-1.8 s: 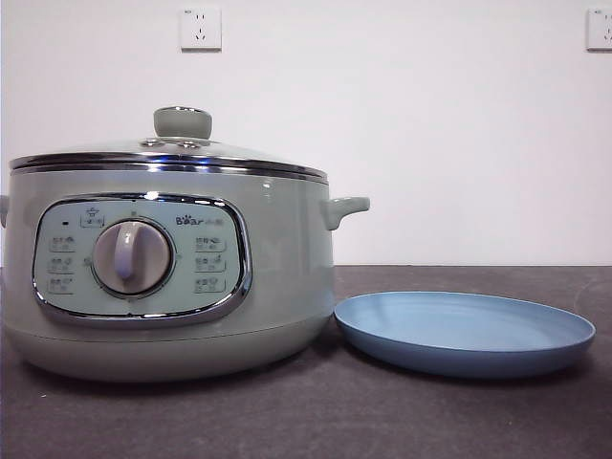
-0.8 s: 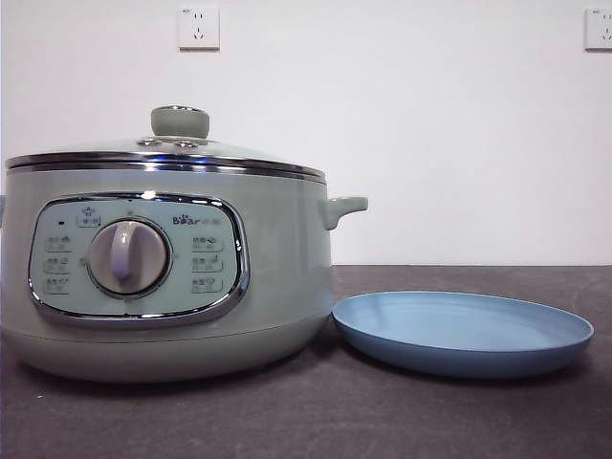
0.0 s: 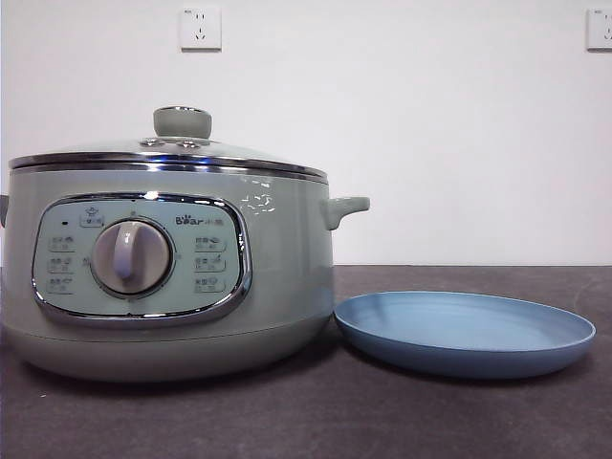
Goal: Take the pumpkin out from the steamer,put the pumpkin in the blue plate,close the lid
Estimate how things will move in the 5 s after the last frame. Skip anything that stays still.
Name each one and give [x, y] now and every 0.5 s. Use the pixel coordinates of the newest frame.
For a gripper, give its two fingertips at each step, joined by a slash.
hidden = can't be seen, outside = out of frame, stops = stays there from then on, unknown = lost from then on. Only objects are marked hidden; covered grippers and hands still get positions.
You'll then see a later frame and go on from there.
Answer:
glass lid with knob: [169, 153] [169, 153] [169, 153] [169, 153] [169, 153] [169, 153] [170, 151] [129, 80] [91, 13] hidden [30, 1]
left gripper: outside [37, 8]/[49, 0] [60, 30]/[101, 0] [120, 76]/[181, 45] [153, 124]/[222, 106] [162, 136]/[212, 128] [165, 133]/[207, 129] outside outside outside outside
right gripper: outside [602, 0]/[606, 16] outside outside outside outside outside outside [348, 13]/[412, 80] [192, 91]/[274, 131] [135, 212]/[210, 222]

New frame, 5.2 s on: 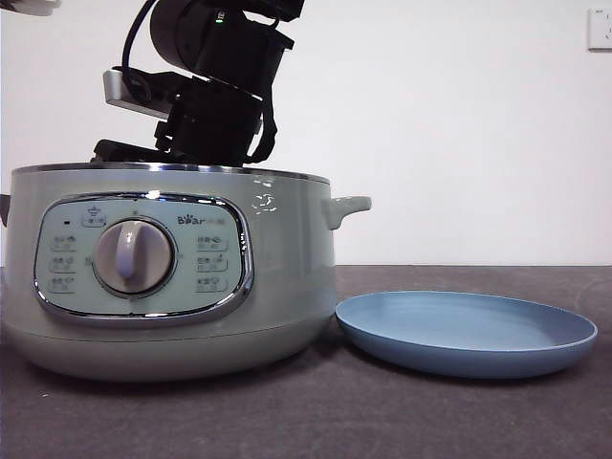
glass lid with knob: [19, 3] [30, 5] [105, 0] [105, 0] [103, 0] [98, 14] [143, 73] [175, 134] [171, 148] stops
orange pumpkin: hidden [330, 30] [543, 14] [526, 210] [478, 312] stops
left gripper: outside outside outside outside outside outside [120, 42]/[169, 37] [168, 110]/[211, 105] [166, 130]/[210, 126] [164, 131]/[208, 126] [163, 134]/[214, 128]
right gripper: [134, 244]/[199, 251] [280, 35]/[358, 42] [485, 23]/[576, 20] [462, 230]/[561, 220] [420, 334]/[514, 316] [412, 292]/[516, 282] [431, 122]/[526, 139] [494, 1]/[588, 26] [507, 0]/[593, 23] stops

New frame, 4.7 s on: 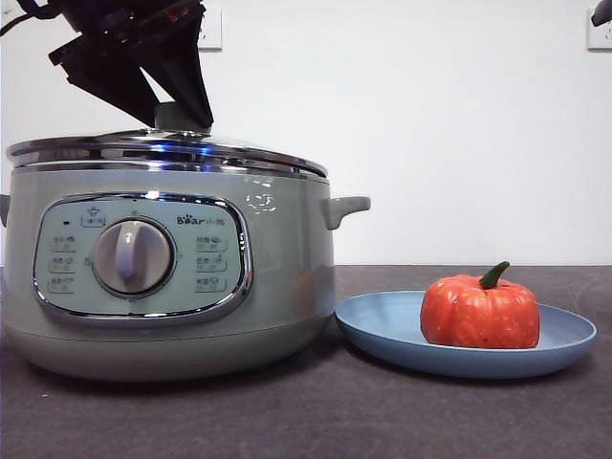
left gripper: [164, 131]/[208, 126] [162, 136]/[220, 130] [155, 117]/[221, 107] [133, 30]/[194, 4] [77, 18]/[110, 0] [40, 53]/[53, 0] [32, 72]/[32, 55] outside outside outside outside
right gripper: [507, 0]/[593, 23] [507, 0]/[593, 23] [507, 0]/[593, 23] [514, 2]/[587, 22] [544, 8]/[559, 15] [578, 5]/[581, 13] [586, 4]/[589, 12] stops

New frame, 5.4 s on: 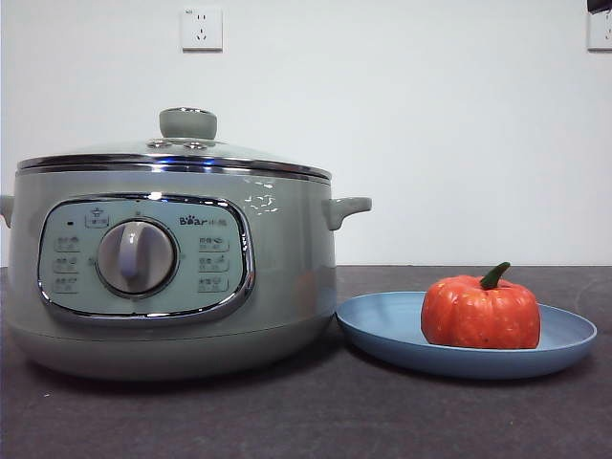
right gripper: [587, 4]/[590, 11] [602, 7]/[605, 14] outside outside outside outside outside outside outside outside outside

